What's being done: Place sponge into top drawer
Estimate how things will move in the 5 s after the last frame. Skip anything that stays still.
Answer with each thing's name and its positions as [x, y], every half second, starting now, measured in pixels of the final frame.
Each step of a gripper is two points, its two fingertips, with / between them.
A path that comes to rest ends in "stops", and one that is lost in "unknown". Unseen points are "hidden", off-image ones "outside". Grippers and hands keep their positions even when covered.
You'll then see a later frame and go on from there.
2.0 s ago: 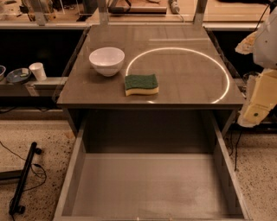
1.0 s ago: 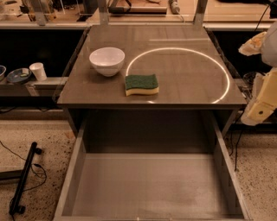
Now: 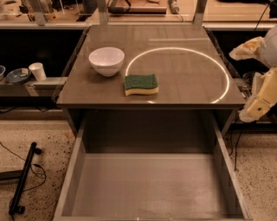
yellow two-finger robot gripper: [231, 55]/[242, 117] [228, 54]/[245, 115] [225, 53]/[249, 111] [223, 51]/[248, 107] [222, 49]/[246, 103] [220, 45]/[245, 99] [216, 44]/[238, 96] [208, 43]/[228, 92] [206, 43]/[225, 91] [200, 42]/[218, 88] [192, 43]/[210, 86]

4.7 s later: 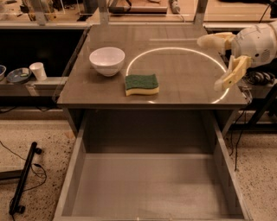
yellow two-finger robot gripper: [198, 42]/[216, 87] [189, 44]/[206, 86] [180, 45]/[197, 85] [175, 47]/[190, 85] [177, 47]/[187, 84] [179, 47]/[185, 83] [169, 47]/[175, 82] [156, 46]/[162, 81] [149, 47]/[154, 81] [149, 48]/[152, 82] [149, 50]/[151, 84]

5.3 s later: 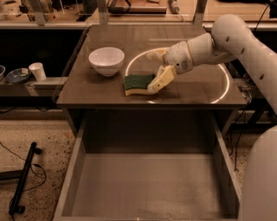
green and yellow sponge: [142, 85] [142, 85] [142, 85] [142, 85] [142, 85] [141, 84] [139, 80] [139, 79] [137, 78] [137, 76] [140, 74]
yellow two-finger robot gripper: [148, 56]/[149, 89] [147, 60]/[148, 93] [147, 64]/[148, 96] [146, 65]/[147, 97] [146, 68]/[147, 98] [145, 69]/[142, 93] [143, 71]/[140, 87] [142, 70]/[140, 86] [141, 69]/[138, 84] [141, 68]/[141, 83] [143, 66]/[144, 81]

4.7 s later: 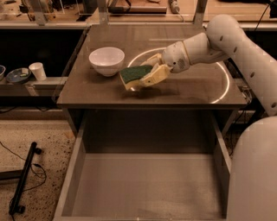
green and yellow sponge: [137, 76] [141, 74] [149, 72] [159, 70] [167, 70] [167, 71] [170, 72] [173, 78] [176, 88] [177, 90] [179, 93]
yellow two-finger robot gripper: [141, 67]/[142, 82] [145, 65]/[145, 80] [154, 63]/[153, 78] [165, 62]/[161, 77] [174, 61]/[167, 77] [174, 61]/[167, 78] [176, 63]/[169, 79] [180, 68]/[172, 85] [183, 78]/[176, 96] [184, 79]/[177, 98] [186, 82]/[178, 101]

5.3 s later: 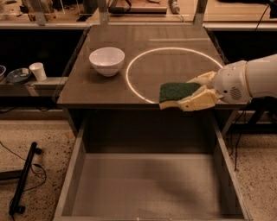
green and yellow sponge: [180, 95] [186, 104] [188, 106] [186, 115] [184, 122] [182, 128] [180, 133] [179, 140] [178, 146] [177, 152] [174, 155]
yellow two-finger robot gripper: [187, 84]/[179, 104] [193, 92]/[185, 114] [196, 95]/[187, 116] [194, 104]/[185, 125] [192, 111]/[183, 132] [190, 118]/[181, 137] [188, 124]/[179, 143] [188, 131]/[178, 149] [187, 138]/[176, 156] [186, 144]/[175, 161] [183, 147]/[172, 164]

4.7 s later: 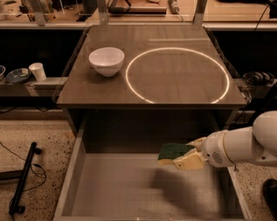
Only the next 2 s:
green and yellow sponge: [176, 154] [172, 156] [171, 158] stops
yellow two-finger robot gripper: [185, 145]/[174, 163] [182, 148]/[171, 165] [180, 149]/[169, 166] stops

